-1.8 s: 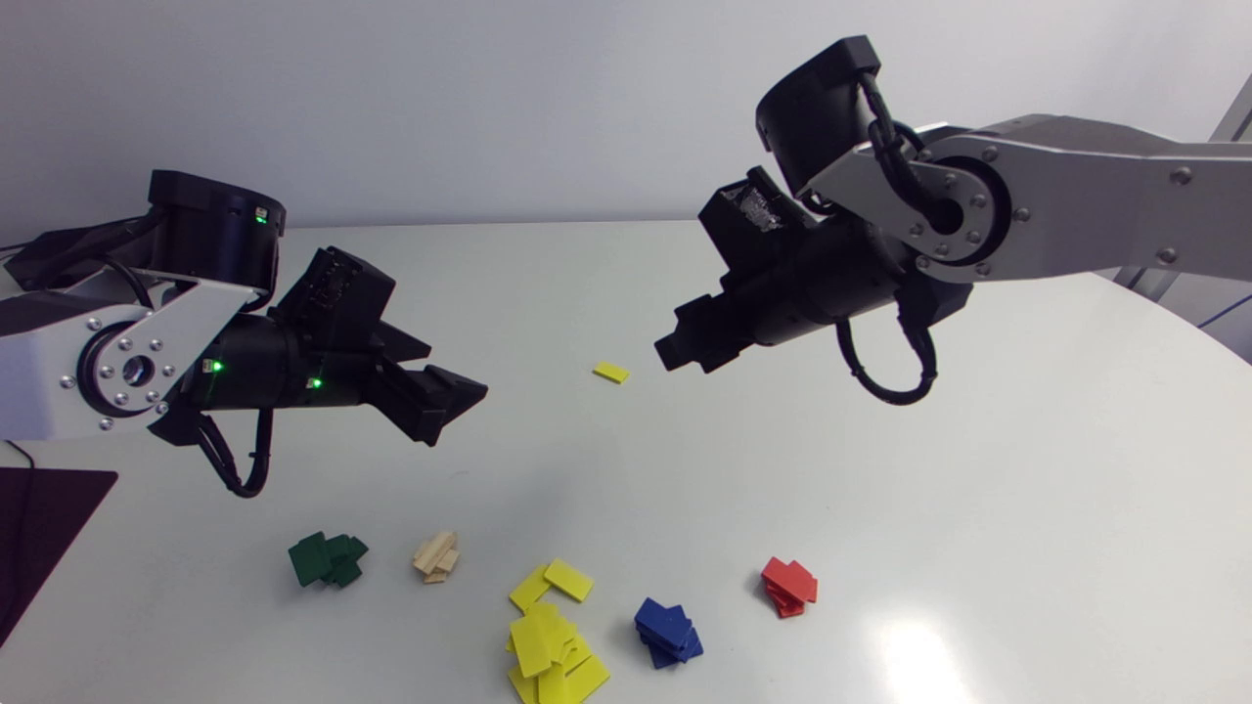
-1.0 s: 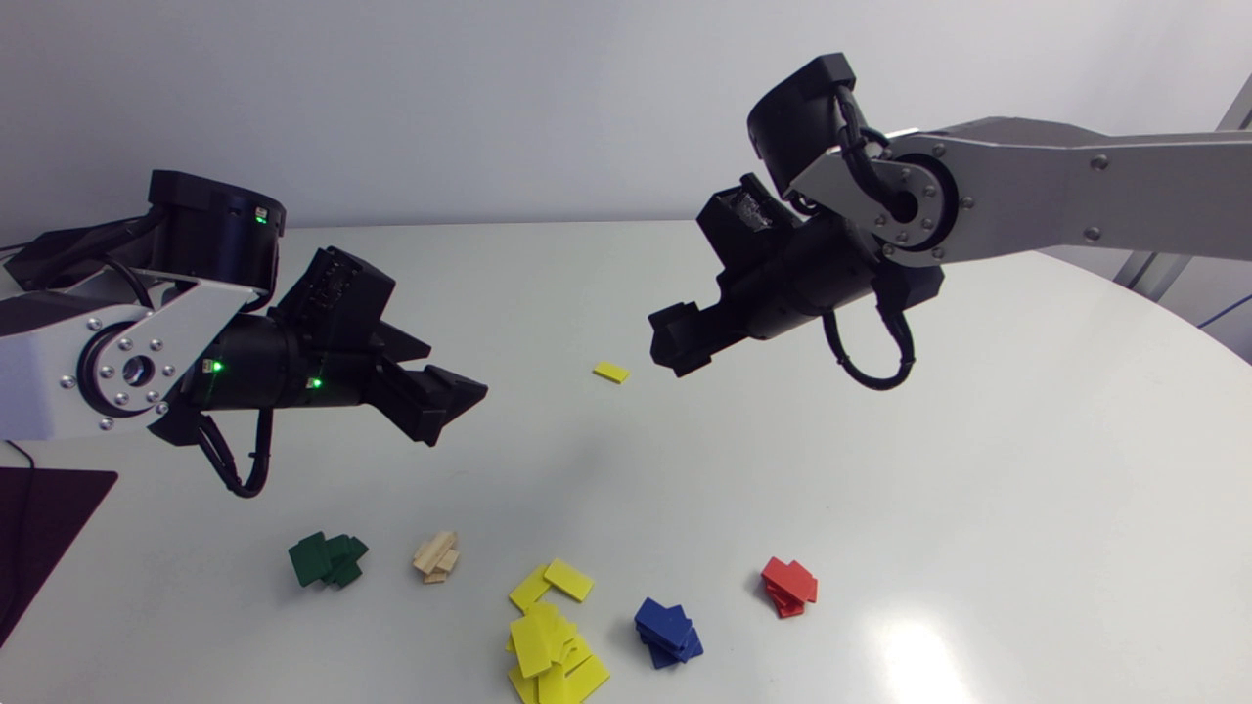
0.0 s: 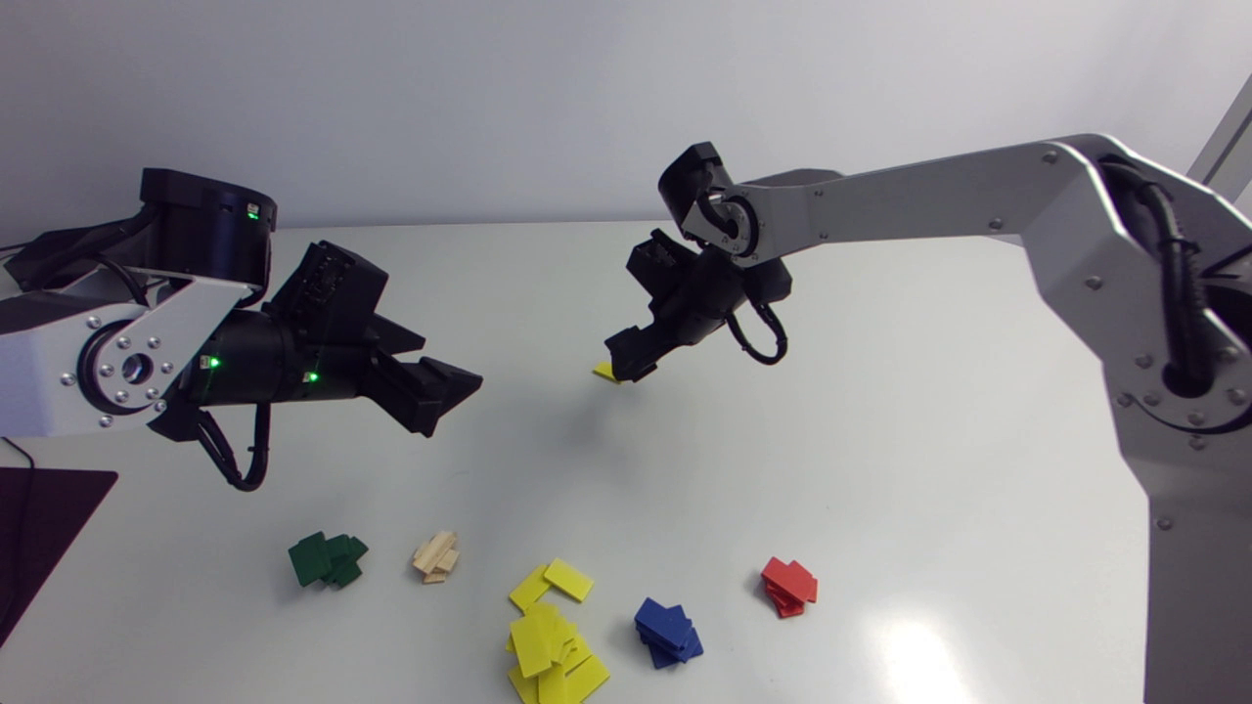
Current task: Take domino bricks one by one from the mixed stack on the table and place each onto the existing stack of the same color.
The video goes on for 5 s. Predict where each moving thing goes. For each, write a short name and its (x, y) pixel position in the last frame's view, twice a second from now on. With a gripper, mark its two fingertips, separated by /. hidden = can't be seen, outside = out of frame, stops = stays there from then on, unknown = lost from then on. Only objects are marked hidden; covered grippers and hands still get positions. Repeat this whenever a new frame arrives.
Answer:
robot's left gripper: (423, 348)/(484, 394) (425, 351)/(485, 395) (425, 353)/(484, 397) (427, 354)/(486, 398) (434, 363)/(490, 407) (434, 363)/(490, 407) (434, 363)/(490, 407) (434, 363)/(490, 407) (434, 366)/(490, 409) (434, 373)/(490, 417) (424, 371)/(480, 415)
robot's right gripper: (614, 383)/(663, 352) (602, 383)/(645, 353) (599, 390)/(638, 362) (588, 394)/(627, 368) (591, 395)/(628, 370) (593, 402)/(628, 376) (593, 400)/(628, 375) (600, 396)/(635, 372) (599, 390)/(630, 368) (608, 388)/(626, 376) (614, 392)/(625, 384)

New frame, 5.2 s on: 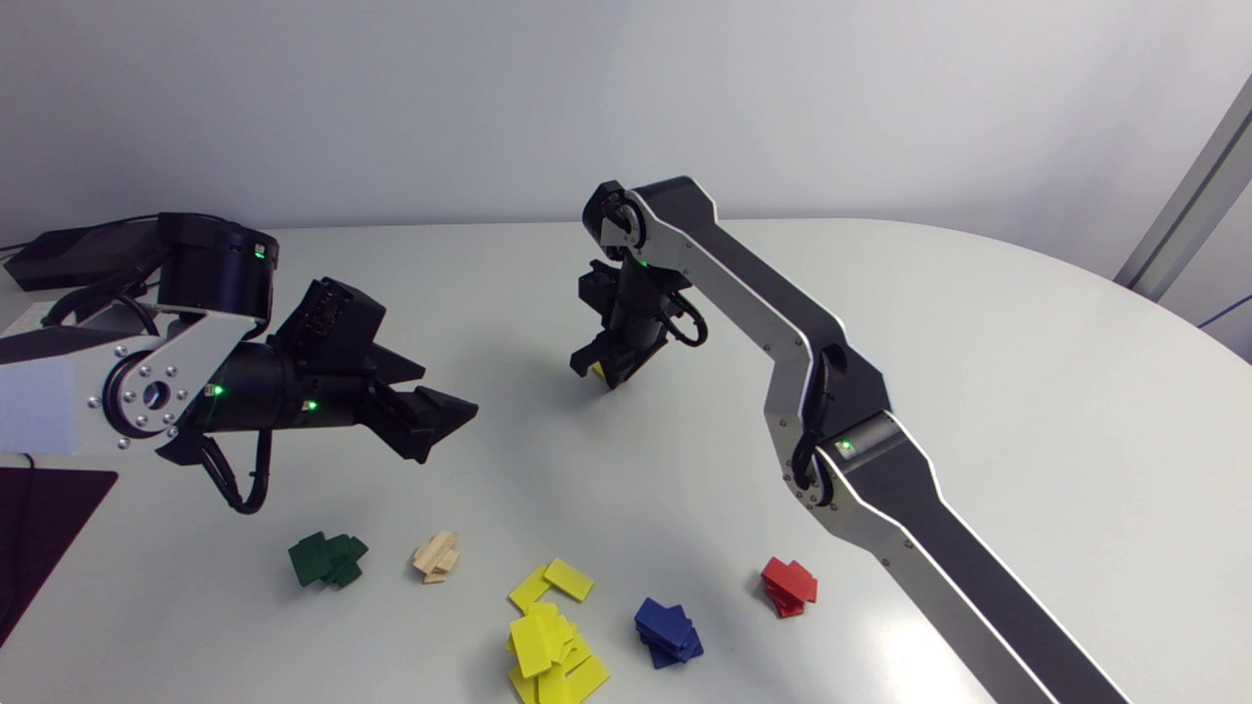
yellow domino brick: (604, 372) (608, 393) (575, 372) (567, 433) hidden hidden hidden hidden (514, 626) stops
robot's left gripper: (423, 378)/(479, 422) (413, 374)/(470, 419) (406, 372)/(463, 420) (410, 387)/(465, 439) (412, 418)/(464, 474) (410, 420)/(463, 477) stops
robot's right gripper: (615, 392)/(625, 385) (614, 404)/(625, 397) (585, 390)/(598, 381) (576, 456)/(590, 444) (568, 527)/(581, 511) (574, 577)/(587, 558) (573, 603)/(585, 582) (558, 650)/(569, 627) (543, 660)/(554, 636) stops

